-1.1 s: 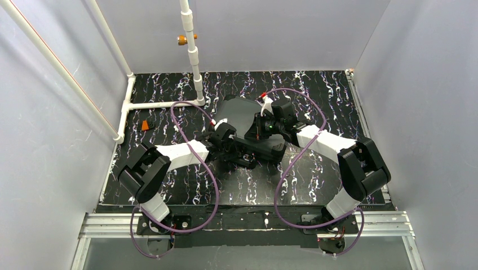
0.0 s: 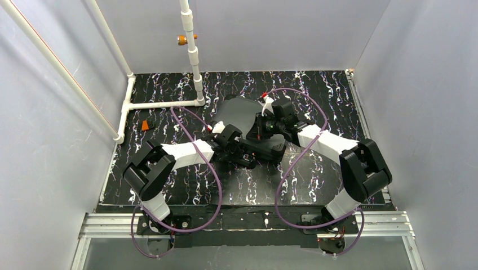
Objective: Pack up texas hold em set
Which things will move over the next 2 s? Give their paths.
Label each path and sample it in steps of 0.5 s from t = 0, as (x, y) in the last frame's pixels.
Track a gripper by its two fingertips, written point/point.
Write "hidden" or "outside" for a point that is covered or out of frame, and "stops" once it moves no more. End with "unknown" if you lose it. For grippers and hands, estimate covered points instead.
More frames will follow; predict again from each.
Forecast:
left gripper: (249, 153)/(245, 160) (232, 146)/(227, 157) (207, 133)/(210, 155) (170, 139)/(195, 149) (141, 145)/(182, 145)
right gripper: (247, 136)/(257, 139) (252, 136)/(261, 139) (254, 139)/(263, 142) (269, 125)/(277, 134) (285, 117)/(291, 132)

